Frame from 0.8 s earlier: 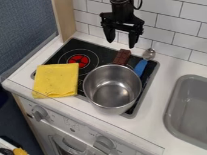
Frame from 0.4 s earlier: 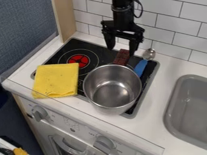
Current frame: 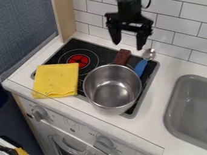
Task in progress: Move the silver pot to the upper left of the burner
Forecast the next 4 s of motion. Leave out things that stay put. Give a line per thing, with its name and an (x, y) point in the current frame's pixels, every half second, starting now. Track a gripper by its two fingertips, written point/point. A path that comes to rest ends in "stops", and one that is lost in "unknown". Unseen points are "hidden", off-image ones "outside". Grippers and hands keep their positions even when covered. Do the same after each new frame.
silver pot: (112, 89) (112, 89) (112, 89) (111, 91) (108, 88) (103, 68) (100, 32) (95, 37) (90, 39)
black robot gripper: (116, 44)/(139, 50) (114, 74)/(137, 85) (113, 104)/(136, 121) (120, 109)/(133, 119) (125, 106)/(130, 110) (122, 78)/(127, 81) (117, 35)/(121, 38) (111, 39)/(115, 42) (105, 42)/(109, 44)

